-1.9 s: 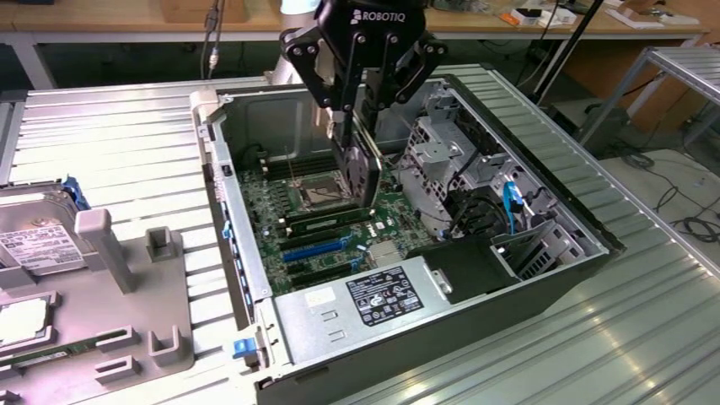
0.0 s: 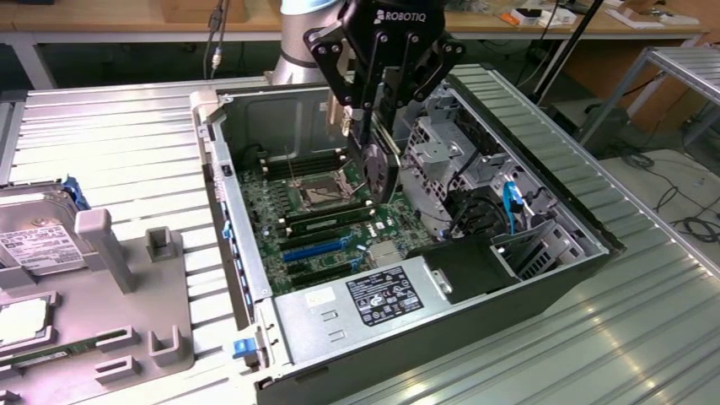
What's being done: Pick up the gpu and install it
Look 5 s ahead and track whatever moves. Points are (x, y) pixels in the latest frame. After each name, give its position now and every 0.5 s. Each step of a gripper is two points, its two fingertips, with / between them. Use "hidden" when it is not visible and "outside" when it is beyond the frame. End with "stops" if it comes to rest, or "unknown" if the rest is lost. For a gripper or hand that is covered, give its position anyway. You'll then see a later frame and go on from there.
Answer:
graphics card: (368, 145) (371, 141) (373, 137) (376, 133) (379, 129) (382, 128) (391, 125) (399, 121) stops
gripper: (379, 134)/(363, 136) (379, 134)/(363, 136) (379, 134)/(363, 136) (379, 126)/(363, 127) (390, 118)/(375, 119) (394, 117)/(379, 118) (404, 114)/(389, 115) (414, 112)/(400, 113) stops

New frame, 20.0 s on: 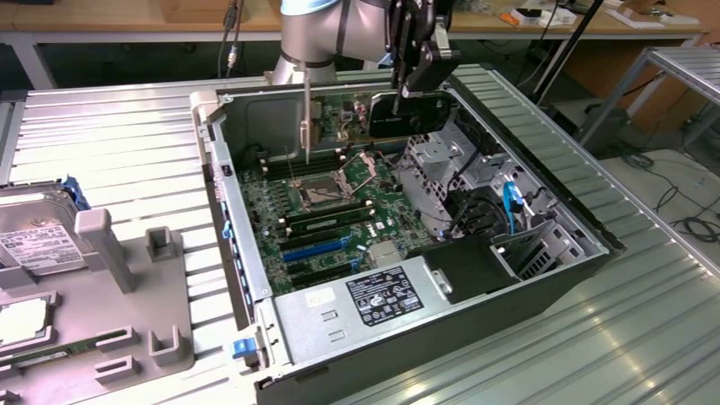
graphics card: (377, 117) (375, 118) (373, 118) (371, 118) (370, 118) (369, 124) (367, 130) (366, 135) (363, 144) (360, 153) (356, 158)
gripper: (397, 98)/(402, 108) (396, 99)/(401, 108) (393, 99)/(398, 108) (391, 99)/(397, 108) (391, 99)/(397, 108) (390, 102)/(396, 112) (388, 111)/(393, 121) (386, 117)/(391, 126) (384, 126)/(389, 136) (379, 134)/(384, 143) (374, 142)/(379, 152)

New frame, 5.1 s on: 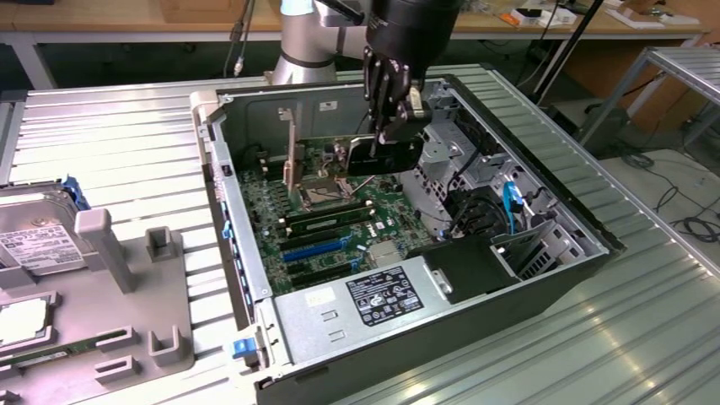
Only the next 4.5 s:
graphics card: (356, 159) (352, 161) (350, 161) (349, 162) (349, 163) (348, 164) (348, 166) (347, 168) (346, 172) (344, 179)
gripper: (374, 143)/(378, 152) (371, 144)/(375, 154) (369, 143)/(373, 153) (369, 143)/(373, 153) (369, 145)/(373, 155) (369, 145)/(373, 155) (368, 149)/(372, 159) (368, 149)/(371, 159) (366, 152)/(371, 162) (364, 160)/(369, 169)

